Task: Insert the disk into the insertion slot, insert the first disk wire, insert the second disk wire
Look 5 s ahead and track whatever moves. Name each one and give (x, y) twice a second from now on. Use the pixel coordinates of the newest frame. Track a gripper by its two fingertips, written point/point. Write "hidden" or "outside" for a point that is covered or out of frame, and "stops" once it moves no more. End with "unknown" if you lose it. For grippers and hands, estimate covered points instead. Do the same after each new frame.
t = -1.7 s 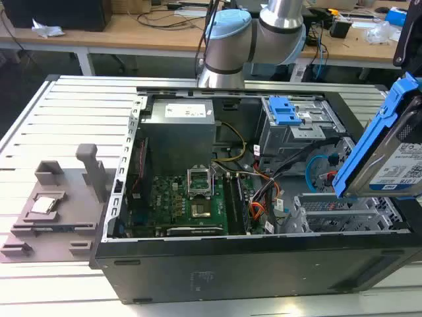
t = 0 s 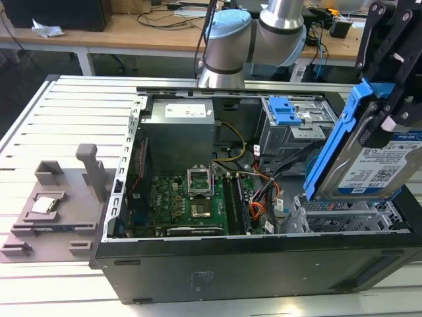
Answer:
hard drive in blue caddy: (385, 146) (381, 149) (376, 152) (372, 155) (369, 158) (366, 161) (363, 158) (362, 156) (366, 158) (370, 161) (369, 165)
gripper: (356, 126)/(368, 144) (350, 130)/(361, 149) (347, 132)/(358, 151) (344, 136)/(355, 154) (340, 139)/(351, 158) (338, 142)/(348, 160) (335, 141)/(345, 159) (334, 137)/(343, 154) (340, 138)/(349, 155) (344, 141)/(354, 158) (343, 146)/(352, 162)

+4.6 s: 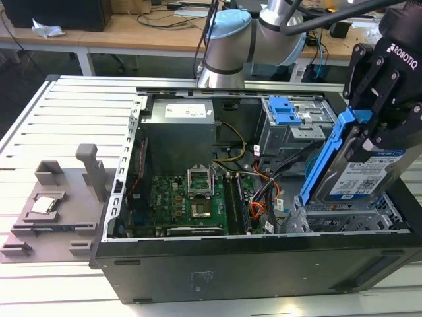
hard drive in blue caddy: (371, 162) (368, 166) (365, 170) (363, 174) (361, 177) (358, 182) (356, 185) (352, 189) (344, 197) (337, 204) (330, 211)
gripper: (345, 142)/(354, 158) (343, 147)/(352, 163) (339, 152)/(348, 169) (337, 156)/(346, 172) (335, 159)/(344, 175) (333, 162)/(341, 179) (331, 166)/(339, 182) (331, 167)/(339, 183) (331, 166)/(339, 183) (330, 164)/(340, 185) (332, 169)/(337, 181)

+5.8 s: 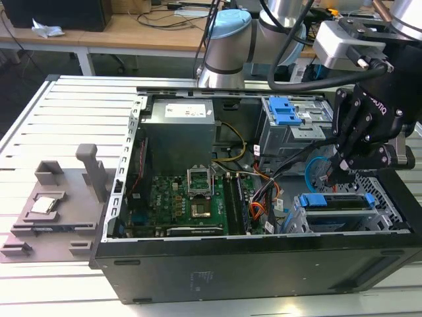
gripper: (334, 175)/(334, 175) (337, 175)/(337, 175) (344, 176)/(344, 176) (347, 179)/(347, 179) (348, 181)/(348, 181) (349, 184)/(350, 184) (351, 184)/(351, 184) (351, 184)/(351, 184) (351, 184)/(351, 185) (347, 177)/(355, 192) (345, 172)/(353, 187)

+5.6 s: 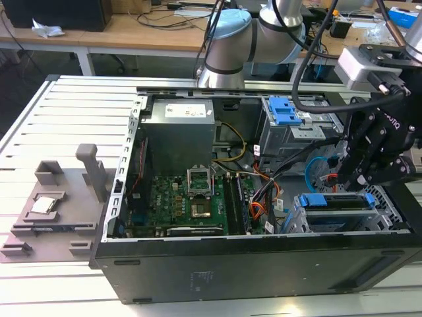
power cable with red and orange wires: (332, 180) (332, 180) (332, 180) (332, 180) (332, 180) (332, 180) (332, 180) (332, 181) (334, 183) (336, 186) (338, 188)
gripper: (344, 173)/(352, 188) (343, 176)/(350, 191) (342, 178)/(350, 192) (346, 171)/(354, 186) (343, 169)/(351, 183) (343, 172)/(350, 186) (344, 175)/(348, 184) (345, 178)/(347, 181) (347, 181)/(349, 185) (350, 188)/(352, 192) (353, 193)/(355, 197)

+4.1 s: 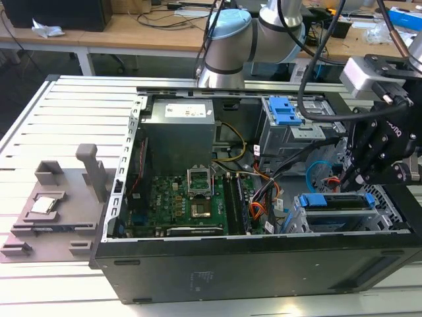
gripper: (348, 183)/(350, 187) (351, 189)/(353, 193) (353, 194)/(355, 198) (359, 194)/(361, 198) (358, 197)/(360, 201) (355, 192)/(356, 195) (352, 189)/(353, 192) (351, 190)/(353, 194) (352, 191)/(353, 195) (351, 192)/(353, 196) (351, 189)/(355, 197)

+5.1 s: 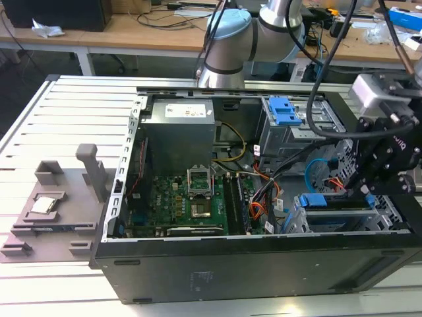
gripper: (353, 187)/(357, 195) (362, 173)/(364, 175) (369, 165)/(369, 166) (369, 165)/(370, 165) (369, 165)/(370, 165) (369, 165)/(370, 166) (366, 158)/(374, 172) (365, 159)/(377, 174) (364, 160)/(379, 175) (353, 160)/(367, 175) (346, 160)/(359, 175)

